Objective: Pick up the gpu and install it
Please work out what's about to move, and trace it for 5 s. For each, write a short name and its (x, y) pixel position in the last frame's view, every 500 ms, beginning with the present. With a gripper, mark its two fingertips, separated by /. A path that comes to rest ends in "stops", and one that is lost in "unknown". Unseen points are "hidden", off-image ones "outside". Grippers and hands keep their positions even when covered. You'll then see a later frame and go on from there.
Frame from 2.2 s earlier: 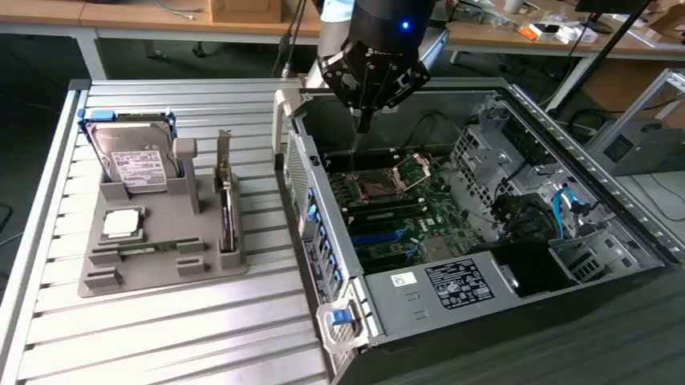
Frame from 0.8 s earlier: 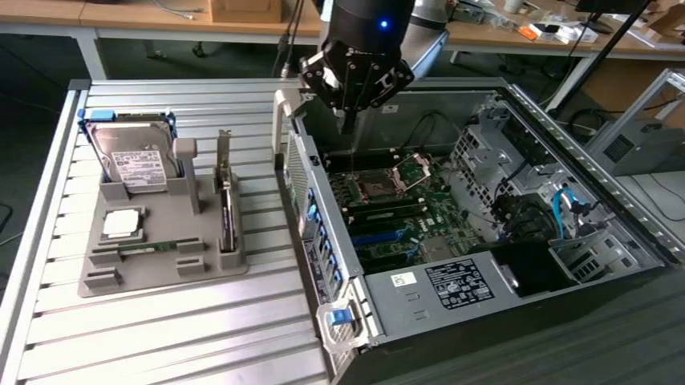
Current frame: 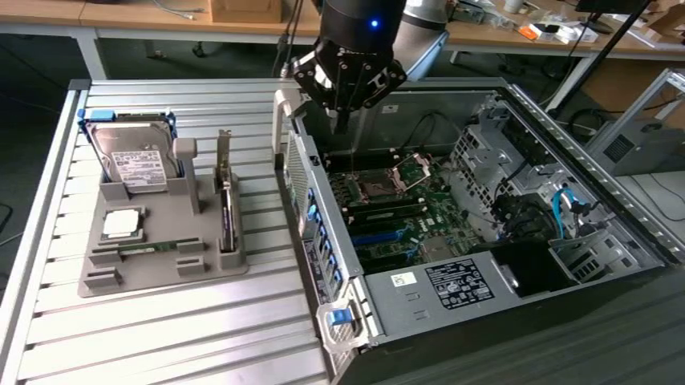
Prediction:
gripper: (337, 128)/(336, 128) (333, 129)/(333, 129) (331, 129)/(330, 129) (329, 129)/(328, 129) (327, 129)/(326, 129) (323, 129)/(322, 129) (321, 129)/(320, 129) (318, 129)/(318, 129) (316, 129)/(316, 129) (314, 130)/(313, 130) (310, 130)/(309, 130)

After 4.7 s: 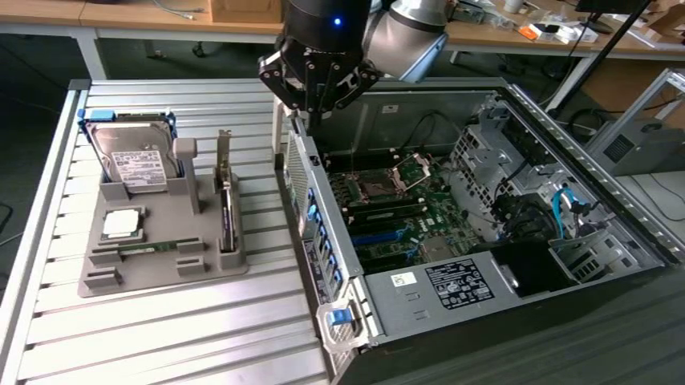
gripper: (313, 130)/(312, 130) (308, 130)/(307, 130) (305, 130)/(304, 130) (302, 130)/(302, 130) (300, 130)/(299, 130) (298, 130)/(297, 131) (295, 131)/(294, 131) (292, 131)/(292, 131) (289, 131)/(288, 131) (285, 131)/(285, 131) (282, 131)/(281, 131)

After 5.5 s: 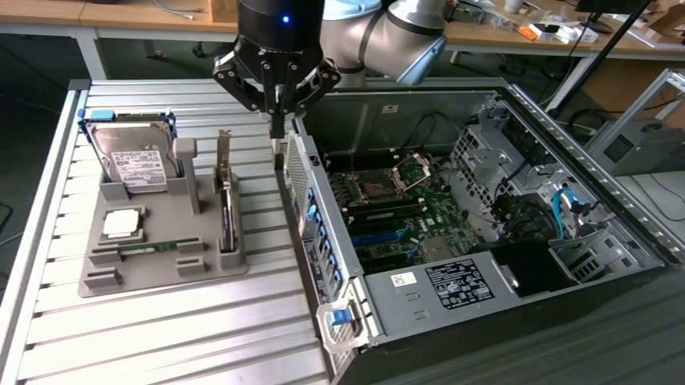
gripper: (277, 132)/(277, 132) (273, 132)/(272, 132) (269, 132)/(268, 132) (264, 132)/(264, 132) (260, 133)/(260, 133) (257, 133)/(256, 133) (253, 133)/(252, 133) stops

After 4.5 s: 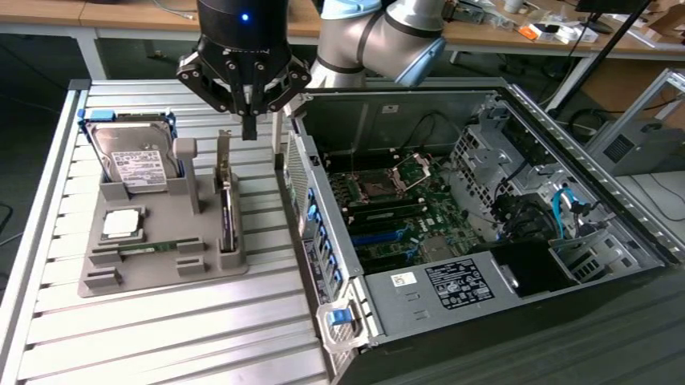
gripper: (250, 133)/(249, 133) (250, 133)/(249, 133) (256, 133)/(243, 133) (263, 132)/(235, 133) (269, 131)/(229, 132) (267, 132)/(227, 133) (264, 135)/(225, 136) (264, 139)/(225, 140) stops

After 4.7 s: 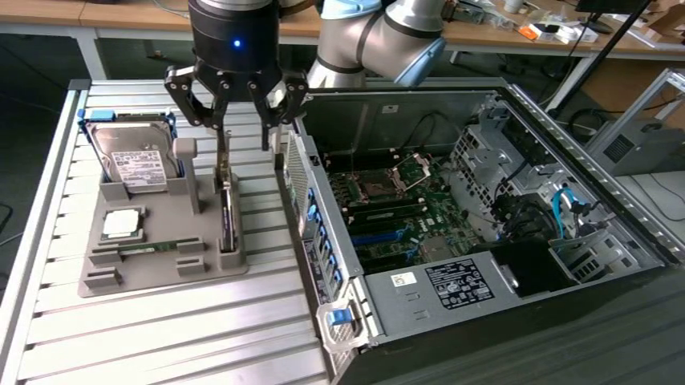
gripper: (262, 144)/(224, 145) (261, 145)/(224, 146) (260, 147)/(222, 148) (257, 148)/(220, 149) (255, 149)/(218, 150) (253, 150)/(216, 151) (252, 151)/(215, 152) (250, 152)/(213, 153) (248, 153)/(211, 154) (246, 154)/(209, 155) (244, 156)/(206, 157)

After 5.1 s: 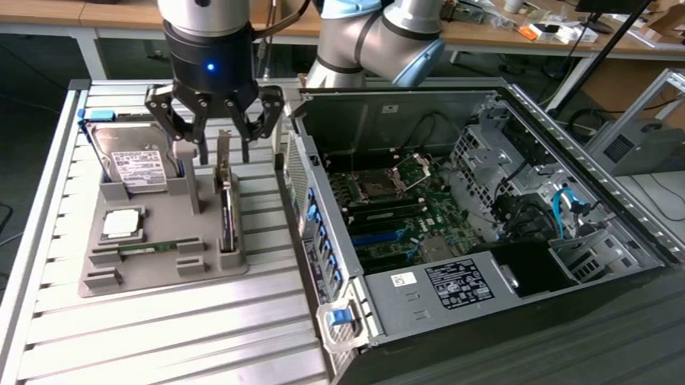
gripper: (243, 156)/(206, 157) (242, 157)/(205, 159) (241, 159)/(204, 160) (240, 161)/(203, 162) (239, 163)/(203, 164) (239, 164)/(202, 166) (238, 166)/(202, 168) (237, 168)/(201, 170) (236, 170)/(200, 172) stops

